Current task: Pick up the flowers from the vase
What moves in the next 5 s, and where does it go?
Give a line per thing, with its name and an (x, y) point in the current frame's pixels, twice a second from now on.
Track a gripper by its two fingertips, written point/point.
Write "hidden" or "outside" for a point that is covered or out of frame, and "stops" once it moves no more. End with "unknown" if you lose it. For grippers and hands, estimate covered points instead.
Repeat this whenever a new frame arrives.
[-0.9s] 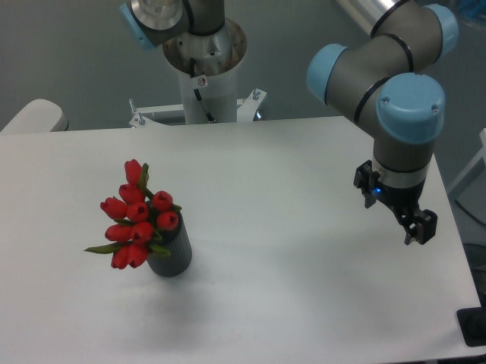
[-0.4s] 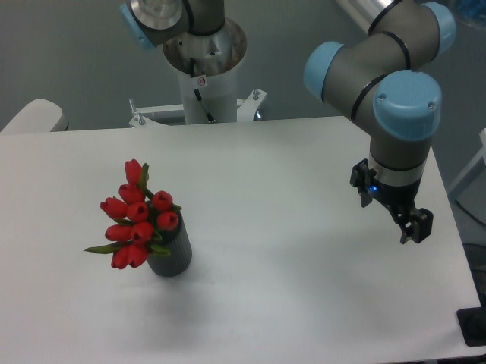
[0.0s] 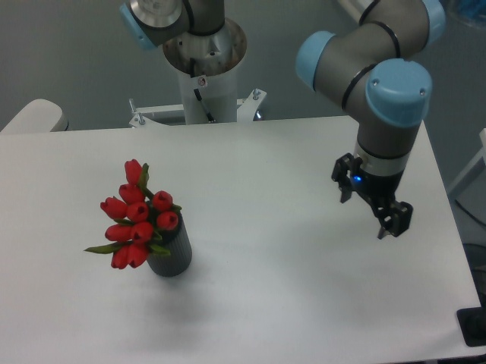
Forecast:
red tulip bouquet: (139, 221) (139, 221) (139, 221) (139, 221) (139, 221) (139, 221) (139, 221) (135, 220) (122, 218) (121, 218) (131, 212)
gripper: (385, 233)/(349, 200) (328, 228)/(293, 197) (275, 225)/(238, 195) (223, 222)/(188, 188) (203, 214)/(170, 180) (175, 225)/(146, 189) (167, 231)/(139, 194) (154, 236)/(128, 198) (143, 232)/(130, 213) (143, 231)/(132, 216) (157, 229)/(145, 214)

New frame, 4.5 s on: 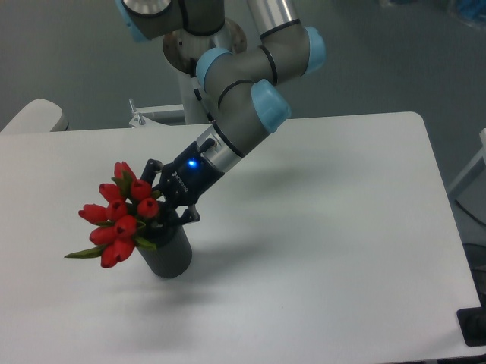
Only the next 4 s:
red tulip bouquet: (121, 218) (131, 212) (140, 205) (154, 195) (181, 180) (212, 177) (256, 182) (335, 209) (380, 227)
gripper: (143, 231)/(132, 216) (157, 229)/(145, 214) (157, 219)/(142, 204) (161, 213)/(145, 198) (182, 201)/(164, 185) (206, 198)/(188, 182) (244, 205)/(224, 190) (327, 234)/(306, 221) (376, 247)/(356, 236)

